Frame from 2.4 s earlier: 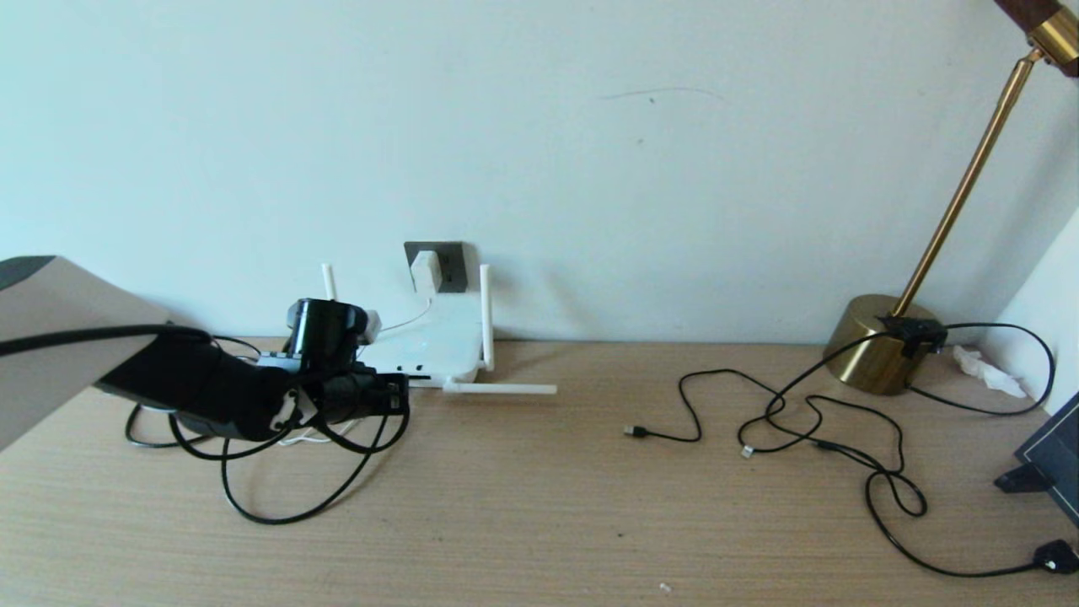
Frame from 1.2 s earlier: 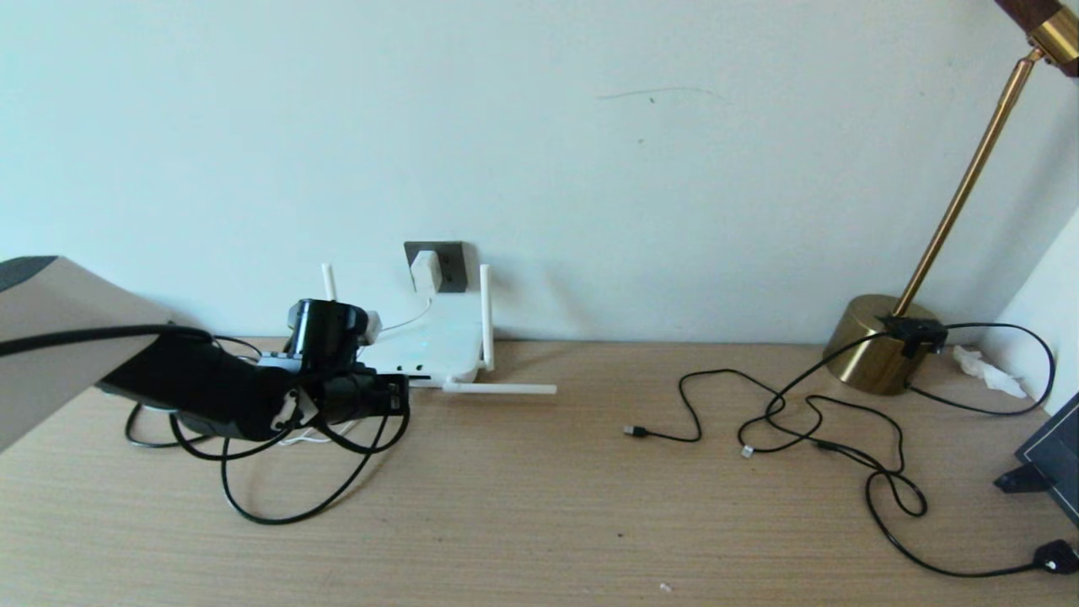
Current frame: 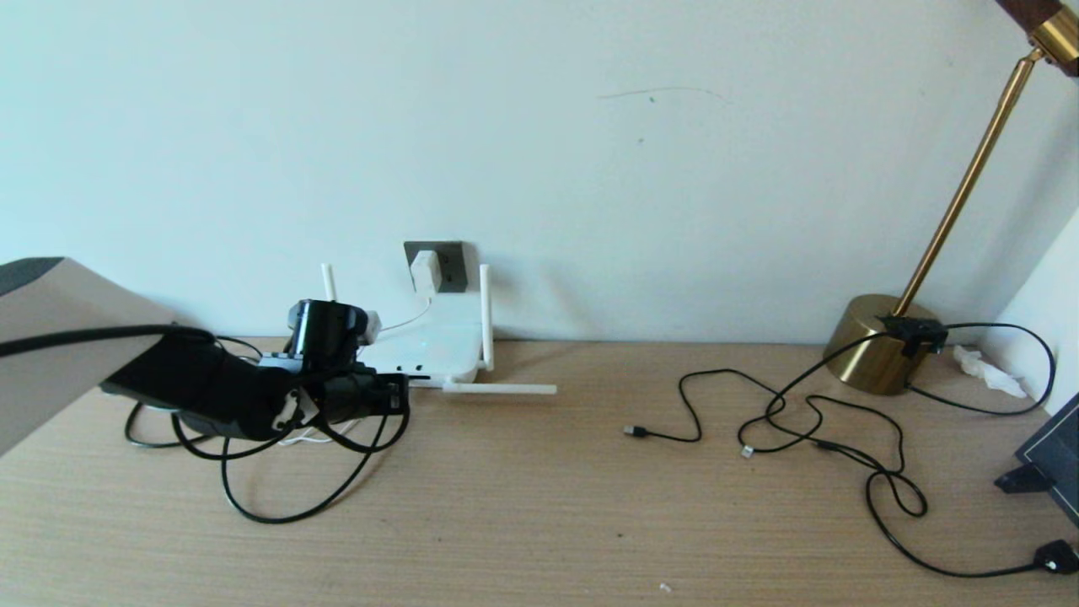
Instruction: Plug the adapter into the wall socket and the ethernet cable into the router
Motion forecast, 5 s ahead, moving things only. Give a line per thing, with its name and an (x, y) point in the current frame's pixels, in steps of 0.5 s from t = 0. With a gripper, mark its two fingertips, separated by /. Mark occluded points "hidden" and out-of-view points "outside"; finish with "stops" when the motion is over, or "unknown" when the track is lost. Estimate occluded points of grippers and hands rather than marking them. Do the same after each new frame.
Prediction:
robot's left gripper: (385, 391)/(388, 391) (385, 391)/(388, 391) (385, 389)/(388, 389) (386, 383)/(389, 383) (387, 383)/(390, 383) (387, 383)/(390, 383) (389, 380)/(392, 380) (388, 379)/(391, 379) (372, 377)/(402, 377) (367, 403)/(423, 407) (364, 425)/(407, 436)

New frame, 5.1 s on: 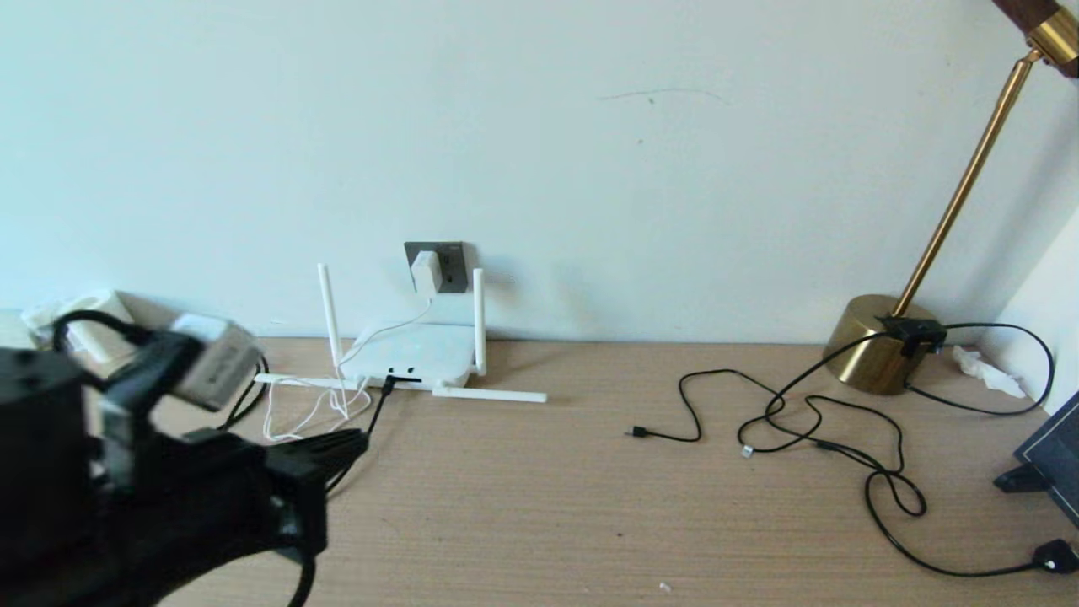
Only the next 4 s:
robot's left gripper: (345, 419)/(351, 421) outside/(3, 580) outside outside stops

